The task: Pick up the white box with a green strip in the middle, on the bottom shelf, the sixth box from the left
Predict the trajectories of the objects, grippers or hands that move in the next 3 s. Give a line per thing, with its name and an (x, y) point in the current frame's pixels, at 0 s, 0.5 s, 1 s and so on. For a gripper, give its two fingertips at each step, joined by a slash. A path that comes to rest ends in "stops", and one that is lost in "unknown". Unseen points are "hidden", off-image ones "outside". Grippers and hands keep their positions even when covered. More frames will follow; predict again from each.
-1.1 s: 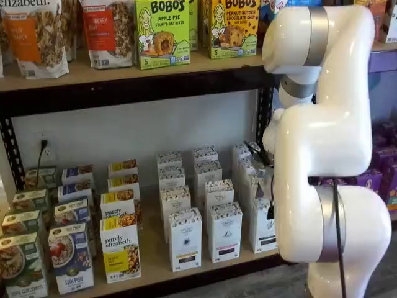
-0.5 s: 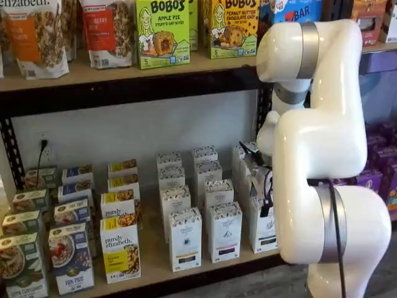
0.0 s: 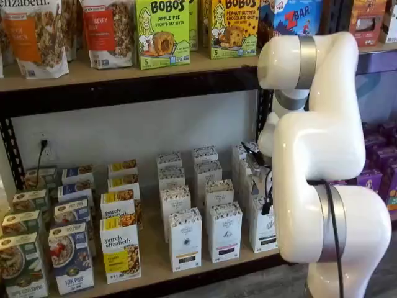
white box with green strip: (268, 224) (268, 224) (268, 224) (268, 224) (268, 225) (269, 227) (269, 233)
robot gripper: (254, 194)/(289, 191) (255, 198)/(289, 194) (255, 201)/(288, 197) (255, 202)/(286, 198) (256, 204)/(285, 199) (257, 206)/(285, 201) (256, 210)/(285, 206)

